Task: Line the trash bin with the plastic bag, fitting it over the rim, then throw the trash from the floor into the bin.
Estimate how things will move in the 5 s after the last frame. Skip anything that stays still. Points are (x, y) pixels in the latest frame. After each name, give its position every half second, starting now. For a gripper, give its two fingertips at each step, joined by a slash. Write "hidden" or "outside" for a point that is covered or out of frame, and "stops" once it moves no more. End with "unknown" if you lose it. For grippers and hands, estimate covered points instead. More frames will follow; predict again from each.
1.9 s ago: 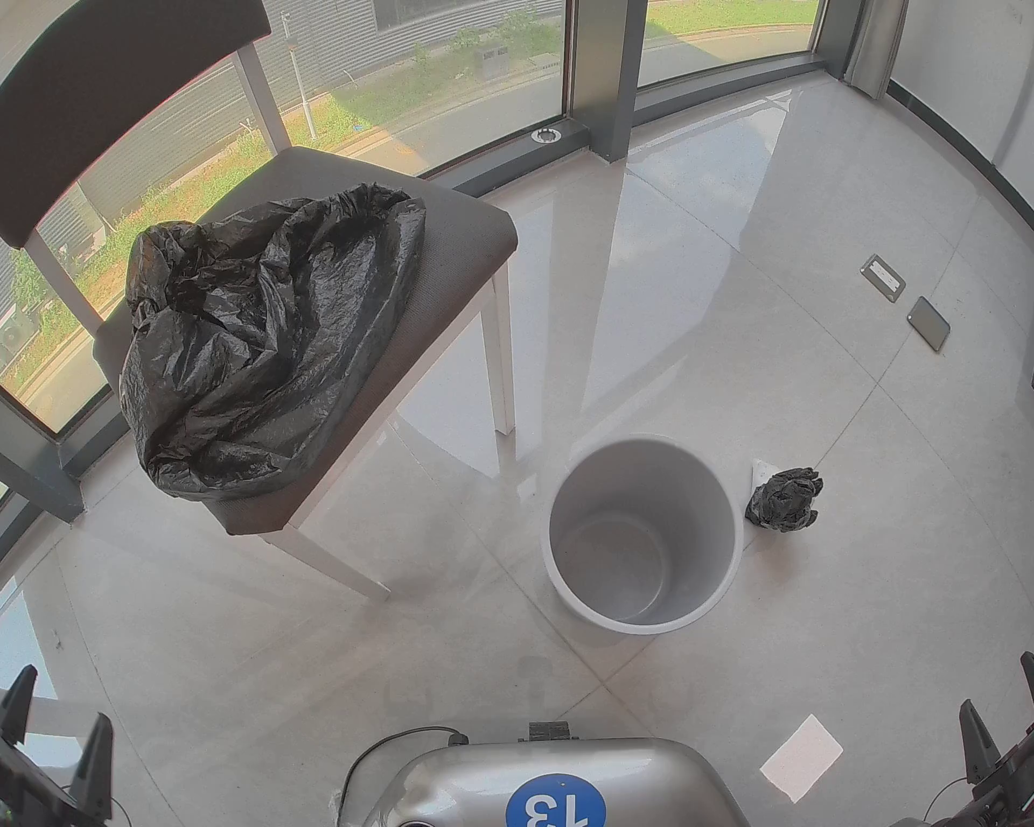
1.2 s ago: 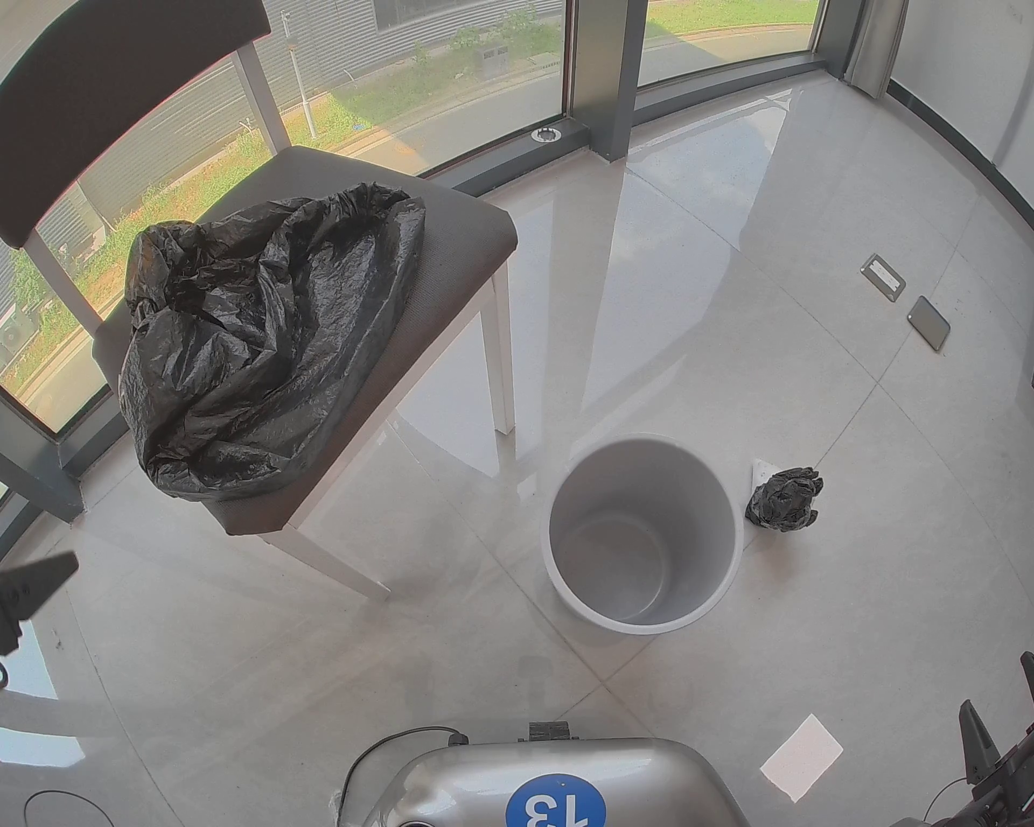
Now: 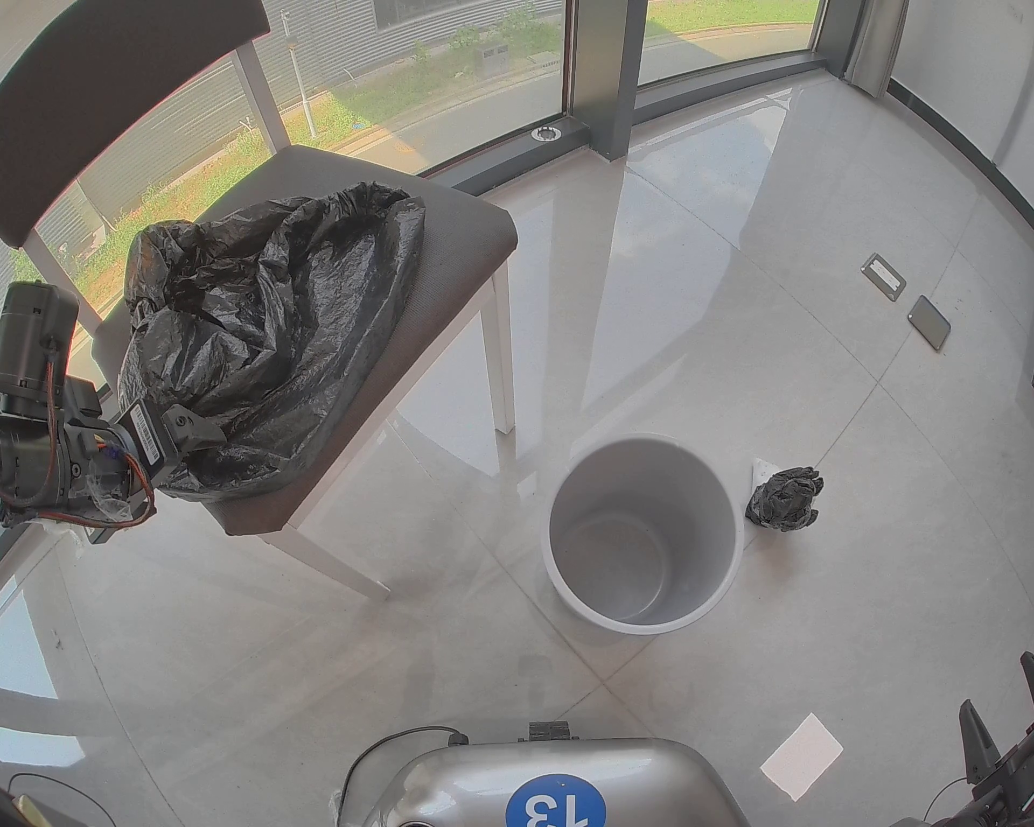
black plastic bag: (267, 331) (268, 329) (255, 352) (259, 361) (271, 357) (274, 362) (283, 369) (315, 359) (348, 338) (397, 299) (410, 233)
robot's left gripper: (155, 506)/(223, 442) (174, 477)/(202, 449) (152, 483)/(156, 480) (162, 460)/(166, 459) (194, 444)/(198, 443) (195, 449)/(199, 449) (194, 413)/(197, 415) (223, 360)/(227, 363) (245, 261)/(250, 261) (318, 170)/(324, 167) (326, 67)/(332, 62)
robot's right gripper: (970, 699)/(1025, 656) (970, 699)/(1025, 656) (971, 699)/(1025, 656) (966, 704)/(1025, 655) (1017, 658)/outside (992, 513)/(1029, 485) (872, 450)/(919, 416) (798, 457)/(850, 417) (724, 502)/(782, 452) (691, 550)/(752, 486) (624, 557)/(692, 491)

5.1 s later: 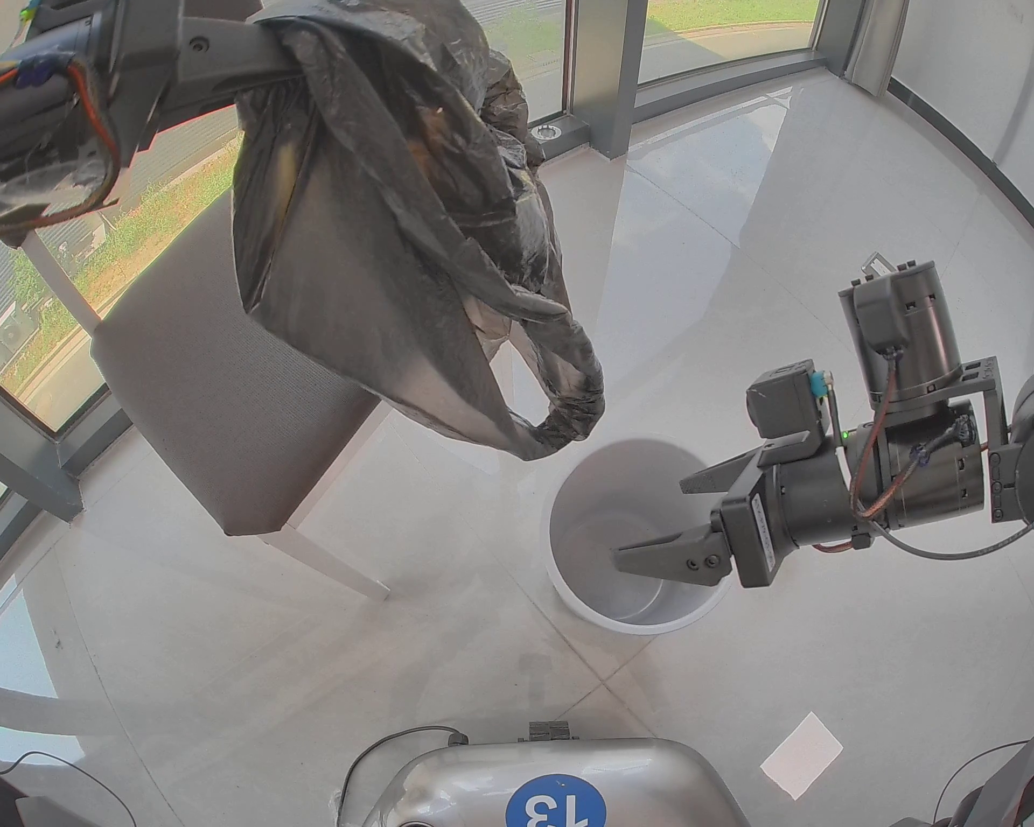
black plastic bag: (410, 218) (417, 202) (413, 189) (409, 180) (398, 161) (394, 163) (393, 166) (395, 148) (411, 149) (507, 256) (650, 453)
robot's left gripper: (328, 53)/(333, 47) (323, 10)/(329, 3) outside outside outside outside outside outside outside outside (567, 324)/(576, 324)
robot's right gripper: (614, 553)/(684, 487) (590, 478)/(665, 420) (579, 416)/(658, 361) (553, 423)/(636, 364) (598, 416)/(602, 413) (577, 406)/(625, 373) (552, 402)/(638, 346) (517, 378)/(604, 327) (557, 362)/(561, 360) (681, 391)/(684, 389) (883, 614)/(885, 610)

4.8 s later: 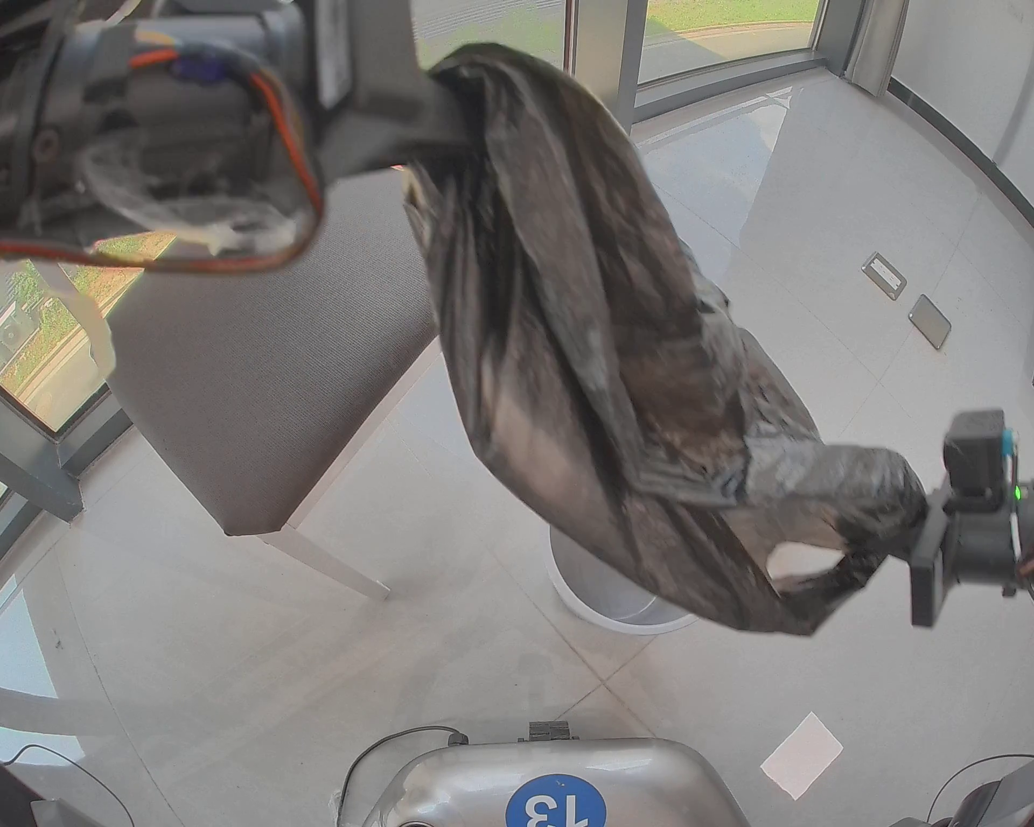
black plastic bag: (622, 380) (692, 564) (697, 560) (692, 548) (690, 547) (687, 546) (670, 536) (675, 541) (676, 542) (666, 530) (677, 552)
robot's left gripper: (507, 148)/(515, 145) (576, 450)/(584, 450) (541, 467)/(547, 466) (520, 471)/(526, 470) (531, 490)/(536, 490) (549, 482)/(553, 482) (543, 491)/(547, 490) (543, 489)/(547, 488) (543, 504)/(548, 503) (520, 496)/(524, 496) (535, 510)/(540, 509)
robot's right gripper: (841, 525)/(843, 521) (882, 649)/(885, 645) (871, 569)/(873, 566) (902, 577)/(904, 574) (886, 574)/(888, 571) (846, 551)/(849, 548) (822, 536)/(824, 535) (830, 545)/(832, 543) (836, 557)/(838, 555) (842, 557)/(844, 555) (842, 587)/(844, 585)

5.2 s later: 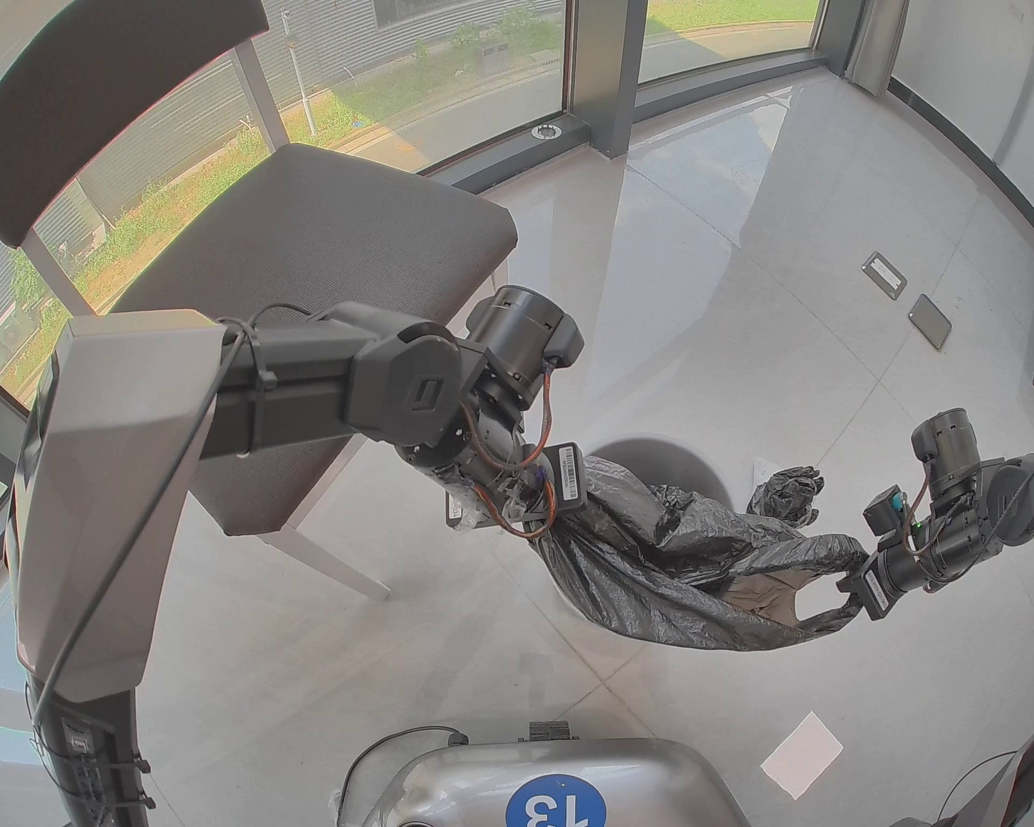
black plastic bag: (682, 560) (667, 544) (659, 565) (643, 556) (632, 550) stops
robot's left gripper: (548, 514)/(553, 514) (541, 511)/(546, 510) (538, 523)/(543, 522) (541, 520)/(546, 519) (517, 509)/(521, 509) (479, 509)/(559, 496) (459, 485)/(556, 467) (439, 446)/(539, 420) (434, 433)/(535, 405) (430, 425)/(532, 397) (428, 423)/(531, 395)
robot's right gripper: (841, 587)/(843, 584) (824, 573)/(826, 571) (802, 600)/(804, 597) (784, 614)/(831, 564) (787, 598)/(835, 546) (775, 585)/(821, 526) (715, 573)/(756, 499) (675, 614)/(711, 538) (668, 617)/(702, 545) (664, 605)/(700, 535) (674, 594)/(711, 527)

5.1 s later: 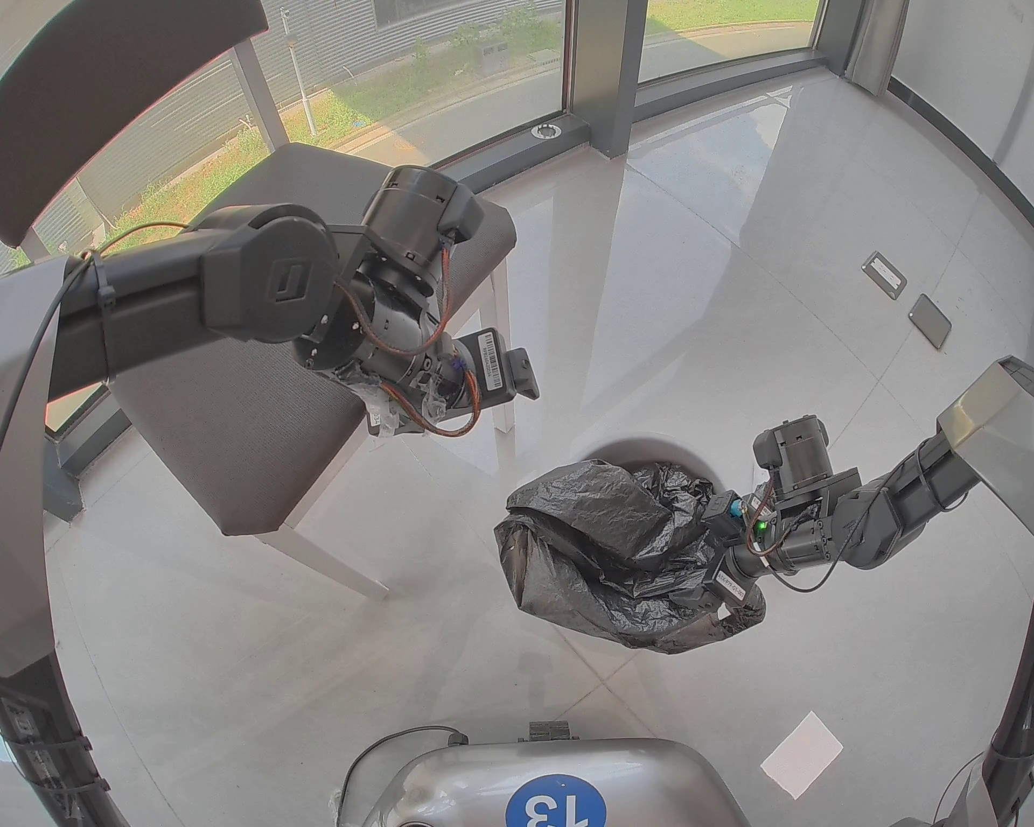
black plastic bag: (630, 554) (630, 554) (634, 544) (645, 531) (650, 525) (651, 520) (653, 519) (649, 519) (649, 528) stops
robot's left gripper: (428, 422)/(531, 394) (418, 411)/(522, 380) (414, 415)/(519, 384) (404, 422)/(509, 392) (397, 427)/(503, 398) (397, 427)/(503, 398) (398, 427)/(505, 397) (401, 429)/(508, 400) (397, 433)/(505, 405) (462, 441)/(581, 445) (553, 453)/(657, 478)
robot's right gripper: (674, 594)/(711, 527) (691, 566)/(697, 555) (699, 520)/(701, 517) (725, 450)/(727, 447) (715, 409)/(718, 407) (713, 389)/(716, 386) (717, 392)/(719, 390) (711, 394)/(720, 385) (696, 413)/(749, 360) (741, 457)/(795, 397) (816, 489)/(872, 425)

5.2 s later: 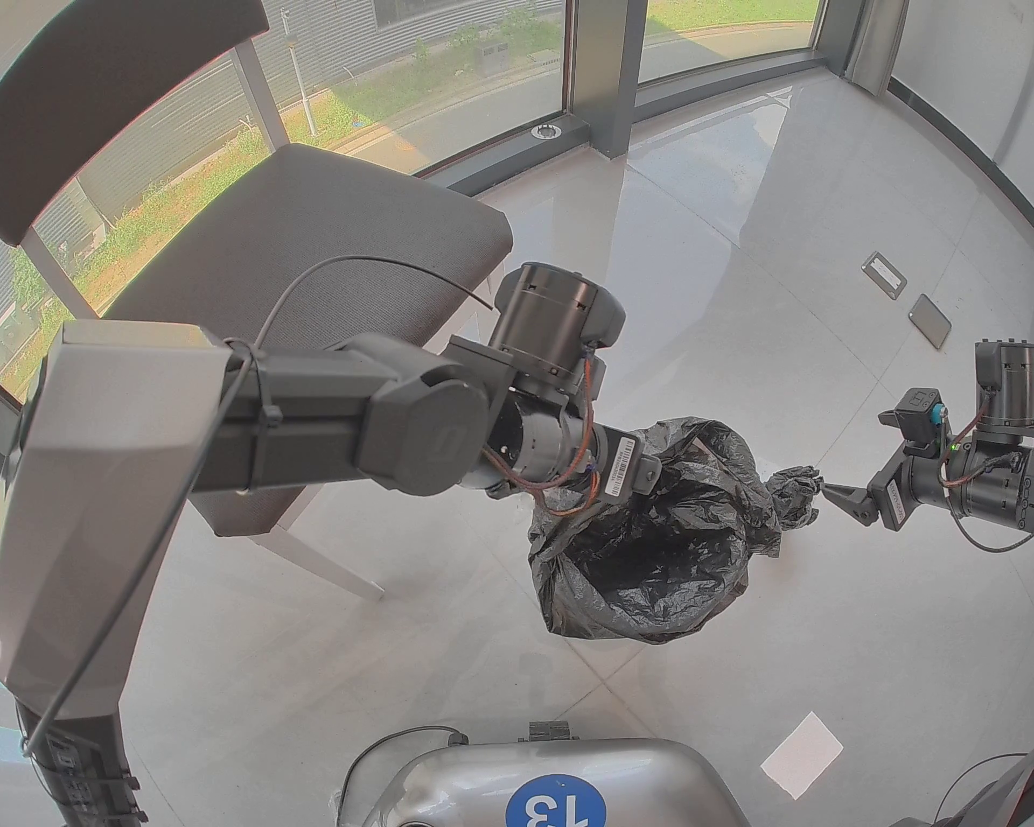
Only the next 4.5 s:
black plastic bag: (649, 530) (649, 530) (649, 530) (649, 530) (649, 530) (646, 528) (637, 525) (631, 523) (628, 527) (626, 531)
robot's left gripper: (560, 438)/(656, 471) (529, 447)/(613, 482) (529, 449)/(610, 482) (535, 449)/(616, 482) (540, 458)/(620, 492) (564, 472)/(580, 479) (544, 435)/(547, 436) (521, 427)/(525, 428) (487, 432)/(555, 442) (481, 446)/(565, 460)

